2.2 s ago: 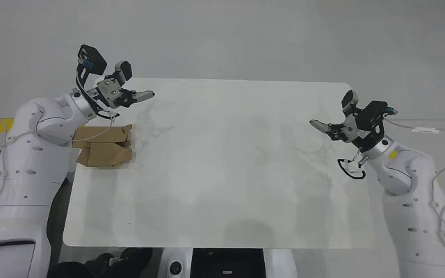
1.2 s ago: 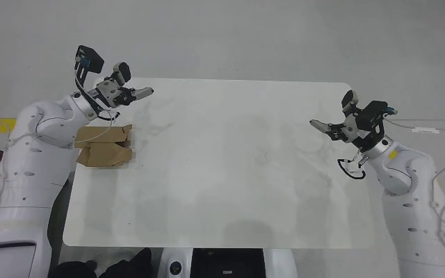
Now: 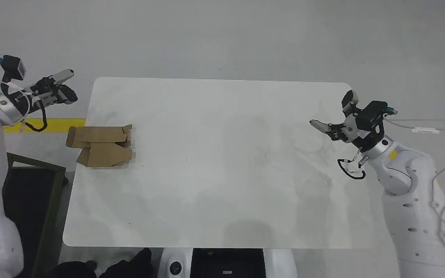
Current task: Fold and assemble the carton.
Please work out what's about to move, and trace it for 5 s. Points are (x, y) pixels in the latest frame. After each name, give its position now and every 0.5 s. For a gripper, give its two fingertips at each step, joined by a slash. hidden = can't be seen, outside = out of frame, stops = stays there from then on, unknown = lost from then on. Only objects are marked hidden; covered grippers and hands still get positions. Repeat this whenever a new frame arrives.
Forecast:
brown cardboard carton: (102, 145) (102, 145) (102, 145) (104, 135) (106, 125) (119, 117) (147, 111) (177, 110) (204, 127) (209, 144) (211, 159)
robot's left gripper: (74, 93)/(71, 70) (55, 117)/(60, 93) (52, 137)/(72, 118) (63, 140)/(81, 123) (75, 126)/(75, 126) (71, 82)/(71, 82) (96, 66)/(95, 66) (152, 78)/(152, 78) (186, 94)/(186, 94) (195, 113)/(195, 113) (201, 129)/(201, 129)
robot's right gripper: (309, 124)/(343, 93) (309, 123)/(343, 93) (309, 124)/(343, 93) (309, 124)/(343, 93) (309, 123)/(343, 93) (309, 123)/(343, 93) (309, 123)/(343, 93) (309, 124)/(343, 93) (309, 123)/(343, 93) (281, 140)/(295, 110) (251, 151)/(256, 116)

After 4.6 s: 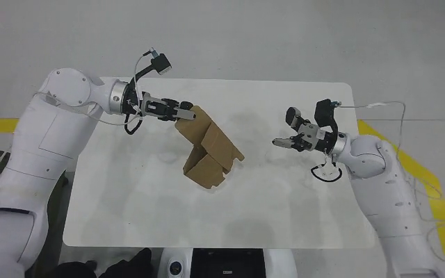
brown cardboard carton: (209, 148) (211, 162) (211, 163) (211, 165) (211, 166) (211, 167) (212, 155) (214, 134) (222, 122) (227, 116) (227, 118)
robot's left gripper: (197, 117)/(197, 117) (202, 131)/(202, 131) (200, 131)/(200, 131) (201, 131)/(201, 131) (207, 140)/(207, 140) (207, 139)/(207, 139) (204, 122)/(205, 129) (192, 105)/(195, 118) (196, 117)/(202, 133) (202, 124)/(207, 132) (204, 133)/(204, 133)
robot's right gripper: (274, 143)/(284, 113) (245, 154)/(248, 118) (235, 156)/(236, 119) (234, 157)/(235, 120) (219, 170)/(216, 132) (207, 166)/(205, 151) (204, 157)/(204, 157) (217, 124)/(217, 124) (232, 105)/(232, 104) (236, 101)/(236, 101) (237, 116)/(237, 100)

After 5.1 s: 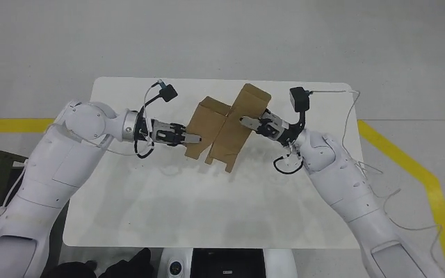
brown cardboard carton: (225, 128) (218, 158) (214, 169) (218, 156) (222, 144) (225, 131) (226, 127) (226, 125) (223, 125) (221, 125) (219, 126)
robot's left gripper: (202, 140)/(202, 140) (194, 164)/(195, 164) (190, 173)/(190, 173) (187, 174)/(187, 174) (180, 148)/(183, 153) (186, 134)/(185, 137) (191, 134)/(186, 134) (192, 131)/(184, 133) (191, 126)/(188, 123) (191, 125)/(191, 120) (192, 126)/(194, 123)
robot's right gripper: (242, 121)/(242, 101) (256, 155)/(249, 132) (247, 168)/(241, 151) (237, 161)/(237, 160) (246, 147)/(246, 147) (252, 134)/(252, 134) (251, 129)/(251, 129) (250, 129)/(249, 129) (247, 130)/(247, 130) stops

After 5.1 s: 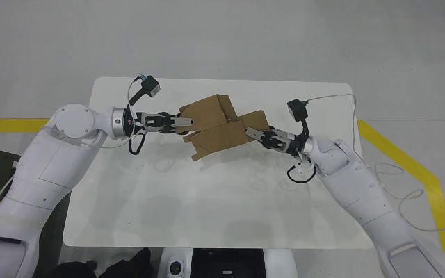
brown cardboard carton: (219, 126) (218, 126) (211, 130) (212, 135) (214, 140) (216, 145) (218, 147) (221, 147) (223, 145) (223, 142) (221, 141)
robot's left gripper: (192, 125)/(193, 122) (191, 122)/(191, 121) (194, 128)/(194, 128) (196, 137)/(196, 137) (200, 142)/(200, 142) (204, 146)/(204, 146) (203, 148)/(204, 148) (204, 150)/(204, 150) (199, 140)/(202, 145) (205, 145)/(201, 150) (212, 147)/(213, 156)
robot's right gripper: (245, 129)/(245, 129) (244, 130)/(244, 130) (259, 139)/(257, 120) (235, 154)/(230, 138) (234, 145)/(231, 135) (228, 147)/(226, 139) (223, 149)/(221, 142) (219, 149)/(219, 148) (219, 145)/(219, 144) (219, 140)/(219, 140) (212, 142)/(212, 142)

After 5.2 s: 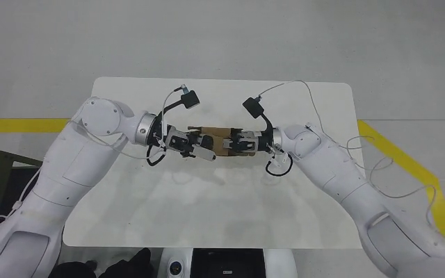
brown cardboard carton: (220, 142) (226, 138) (226, 136) (226, 134) (226, 131) (224, 126) (221, 121) (233, 129) (232, 135) (228, 141) (222, 144)
robot's left gripper: (211, 148)/(214, 158) (203, 141)/(206, 148) (199, 138)/(202, 144) (197, 137)/(202, 145) (200, 145)/(205, 154) (206, 150)/(212, 161) (205, 148)/(211, 158) (193, 135)/(198, 140) (178, 120)/(194, 124) (185, 130)/(200, 135) (188, 128)/(203, 134)
robot's right gripper: (212, 142)/(212, 142) (221, 139)/(221, 138) (210, 154)/(210, 154) (214, 144)/(214, 144) (227, 130)/(227, 130) (222, 127)/(222, 127) (216, 131)/(216, 130) (230, 130)/(230, 130) (230, 145)/(230, 145) (229, 146)/(229, 146) (218, 150)/(218, 150)

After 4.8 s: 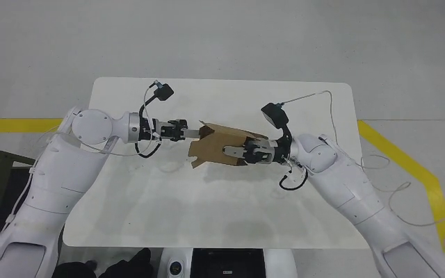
brown cardboard carton: (224, 145) (219, 142) (234, 127) (229, 132) (226, 134) (227, 138) (231, 149) (224, 155) (224, 151) (221, 151) (220, 150)
robot's left gripper: (187, 130)/(202, 135) (187, 127)/(202, 133) (183, 134)/(199, 140) (188, 134)/(202, 141) (191, 137)/(205, 144) (192, 140)/(206, 148) (183, 129)/(197, 133) (185, 135)/(199, 141) (189, 139)/(204, 147) (191, 140)/(205, 147) (186, 135)/(200, 140)
robot's right gripper: (223, 149)/(222, 149) (217, 148)/(217, 148) (232, 132)/(232, 132) (224, 139)/(224, 139) (221, 140)/(221, 140) (223, 142)/(222, 141) (225, 158)/(224, 158) (222, 158)/(222, 158) (220, 157)/(220, 157) (216, 157)/(216, 157) (224, 150)/(224, 150)

